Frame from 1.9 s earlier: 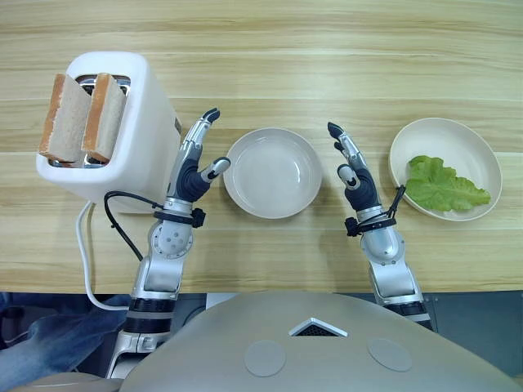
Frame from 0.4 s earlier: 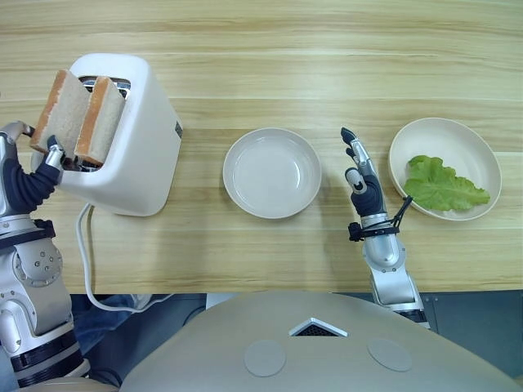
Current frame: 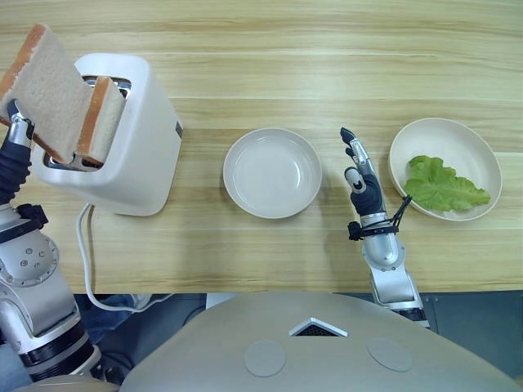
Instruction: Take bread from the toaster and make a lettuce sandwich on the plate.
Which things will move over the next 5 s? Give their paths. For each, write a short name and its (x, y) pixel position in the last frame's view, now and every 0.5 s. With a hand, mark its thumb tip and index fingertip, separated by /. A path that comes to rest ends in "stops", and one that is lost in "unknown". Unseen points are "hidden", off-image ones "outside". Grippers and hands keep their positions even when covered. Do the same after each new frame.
slice of bread: (46, 94) (29, 56) (78, 42) (170, 99) (262, 155) (274, 170) stops
green lettuce leaf: (443, 185) (443, 185) (443, 185) (443, 185) (443, 185) (443, 185) (442, 185) (441, 185) (443, 189) (367, 138) (256, 141)
left robot hand: (14, 105)/(4, 102) (0, 69)/(0, 65) (0, 16)/(4, 8) (122, 70)/(120, 64) (244, 123)/(235, 120) (257, 119)/(239, 89) (245, 122)/(224, 80) (236, 140)/(215, 99) (232, 146)/(211, 109) (235, 136)/(216, 98) (212, 123)/(187, 82)
right robot hand: (349, 171)/(343, 130) (347, 167)/(341, 126) (348, 167)/(342, 124) (371, 156)/(363, 108) (393, 146)/(385, 92) (401, 139)/(391, 84) (414, 154)/(411, 105) (433, 183)/(443, 143) (454, 189)/(454, 169) (384, 125)/(379, 114) (270, 129)/(265, 117)

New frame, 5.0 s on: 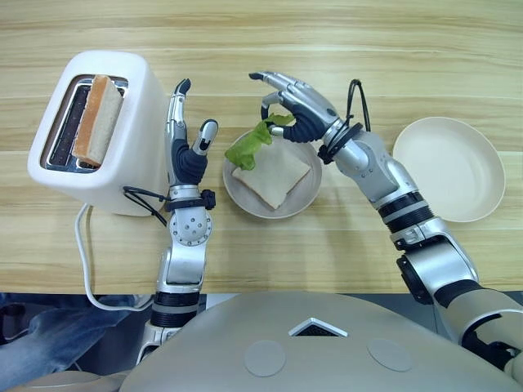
slice of bread: (271, 172) (288, 179) (288, 179) (288, 179) (288, 179) (288, 179) (288, 179) (288, 180) (284, 184) (281, 187) (281, 187)
slice of bread: (99, 122) (99, 122) (99, 122) (100, 122) (101, 122) (102, 122) (104, 123) (104, 123) (107, 122) (110, 122) (96, 120)
green lettuce leaf: (256, 141) (278, 167) (278, 167) (278, 167) (278, 167) (278, 167) (279, 168) (282, 172) (284, 176) stops
small grey plate: (272, 173) (285, 176) (285, 176) (285, 176) (285, 176) (285, 176) (285, 176) (285, 176) (284, 181) (284, 186) (284, 186)
left robot hand: (212, 123)/(187, 82) (213, 127)/(190, 88) (213, 127)/(191, 87) (173, 147)/(132, 105) (132, 168)/(72, 122) (139, 174)/(78, 127) (143, 172)/(81, 125) (143, 171)/(83, 123) (147, 169)/(87, 120) (151, 167)/(92, 117) (116, 153)/(69, 126)
right robot hand: (270, 129)/(265, 117) (296, 167)/(286, 143) (309, 174)/(298, 117) (308, 177)/(303, 124) (307, 179)/(307, 132) (303, 167)/(300, 142) (311, 166)/(311, 154) (313, 165)/(308, 148) (319, 184)/(318, 139) (329, 195)/(333, 125) (333, 191)/(340, 122)

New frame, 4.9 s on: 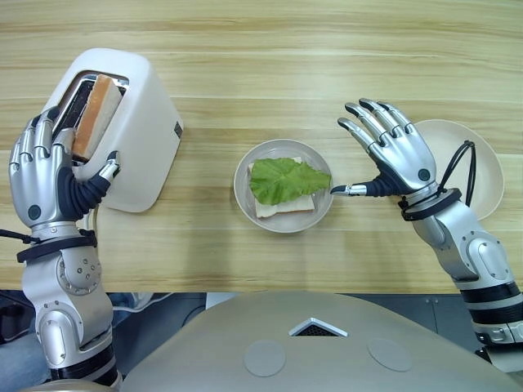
slice of bread: (281, 187) (281, 187) (281, 187) (281, 187) (281, 187) (281, 187) (283, 185) (289, 190) stops
slice of bread: (97, 120) (92, 118) (90, 117) (84, 107) (134, 112) (223, 129) (279, 164) (287, 172) (283, 145) (290, 159) (294, 163)
small grey plate: (284, 186) (284, 186) (284, 186) (284, 186) (284, 186) (284, 186) (285, 184) (293, 189) stops
left robot hand: (114, 154)/(72, 132) (123, 149)/(57, 100) (92, 144)/(55, 121) (63, 110)/(40, 103) (104, 97)/(85, 92) (191, 108)/(177, 105) (250, 144)/(243, 142) (258, 149)/(249, 148) (255, 120)/(244, 119) (263, 140)/(253, 138) (266, 150)/(256, 147)
right robot hand: (333, 191)/(340, 121) (333, 190)/(341, 125) (333, 191)/(341, 127) (333, 191)/(342, 129) (338, 182)/(352, 116) (348, 168)/(369, 95) (326, 185)/(335, 110) (283, 237)/(270, 174) (289, 229)/(279, 160) (296, 231)/(285, 165) (300, 230)/(289, 169)

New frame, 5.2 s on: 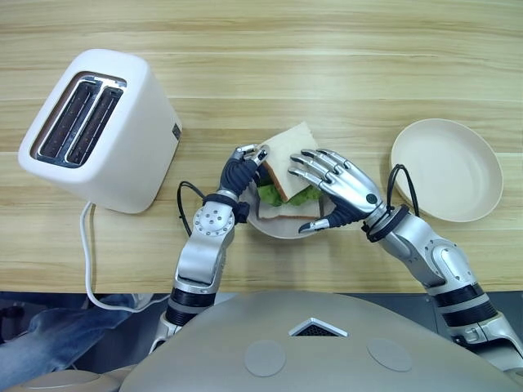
slice of bread: (289, 190) (289, 193) (289, 193) (289, 193) (277, 194) (266, 192) (264, 190) (264, 190) (266, 170) (257, 127) (257, 111)
slice of bread: (295, 162) (292, 123) (296, 154) (298, 176) (285, 186) (276, 190) (276, 189) (276, 188) (279, 167) (270, 122) (270, 105)
green lettuce leaf: (295, 184) (296, 185) (296, 185) (296, 186) (283, 188) (273, 188) (272, 186) (272, 185) (274, 165) (264, 123) (264, 106)
small grey plate: (289, 192) (291, 194) (290, 194) (290, 194) (278, 194) (267, 192) (266, 190) (267, 189) (269, 169) (260, 124) (261, 108)
left robot hand: (266, 150)/(256, 148) (252, 108)/(243, 104) (267, 127)/(258, 121) (274, 147)/(266, 139) (271, 155)/(264, 147) (270, 123)/(244, 62) (266, 143)/(239, 70) (257, 212)/(252, 180) (257, 236)/(263, 229) (266, 192)/(269, 184) (270, 177)/(270, 167)
right robot hand: (301, 229)/(289, 170) (353, 190)/(345, 114) (326, 211)/(309, 142) (313, 224)/(293, 161) (309, 238)/(285, 180) (304, 244)/(280, 191) (304, 247)/(284, 208) (304, 254)/(291, 234) (297, 237)/(290, 228) (287, 182)/(284, 174) (284, 167)/(283, 159)

